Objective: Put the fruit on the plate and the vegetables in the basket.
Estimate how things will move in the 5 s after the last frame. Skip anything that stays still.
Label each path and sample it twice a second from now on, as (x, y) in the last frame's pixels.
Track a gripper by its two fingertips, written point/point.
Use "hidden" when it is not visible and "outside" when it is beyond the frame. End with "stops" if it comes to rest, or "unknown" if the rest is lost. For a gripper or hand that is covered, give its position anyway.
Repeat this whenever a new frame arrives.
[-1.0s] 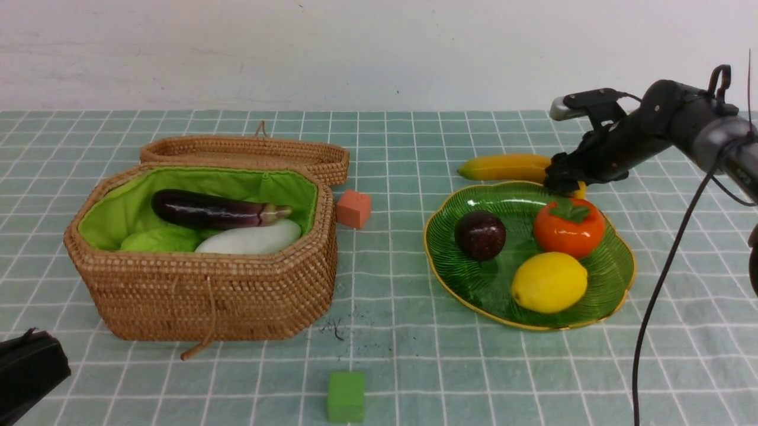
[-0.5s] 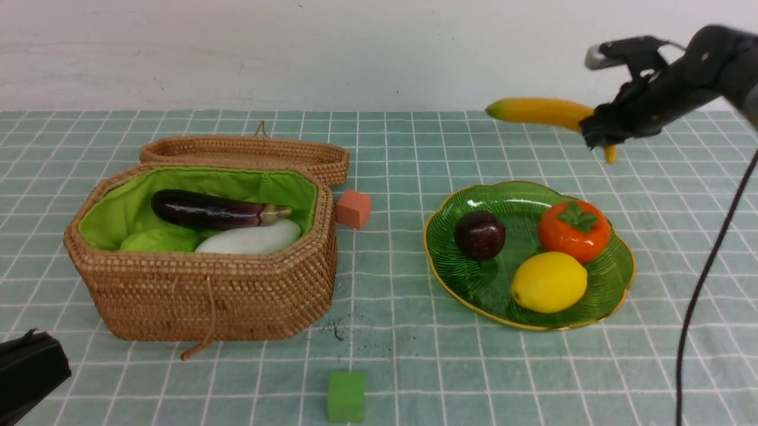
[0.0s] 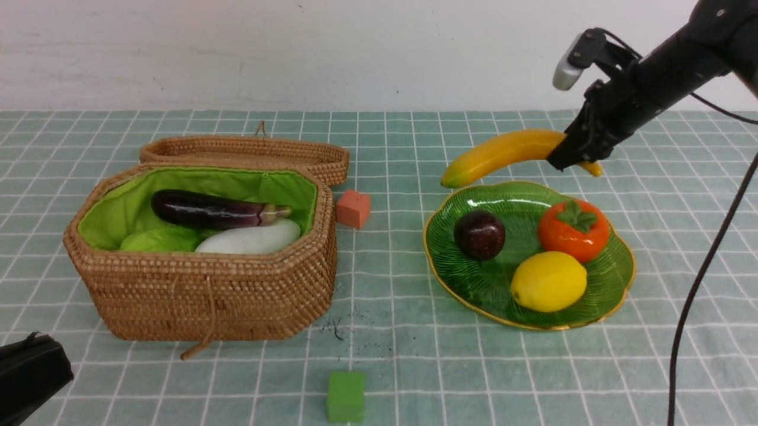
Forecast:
yellow banana: (518, 150) (509, 193) (506, 211) stops
robot's left gripper: (60, 356)/(61, 356) (60, 356)/(61, 356) (54, 341)/(55, 342) (60, 344)/(60, 345) (85, 375)/(86, 376) (86, 381)/(88, 383) (86, 384)/(90, 387) (87, 403)/(92, 407) (86, 402)/(93, 408) outside outside
robot's right gripper: (552, 164)/(559, 150) (536, 195)/(545, 174) (553, 145)/(569, 127) outside outside outside outside outside stops

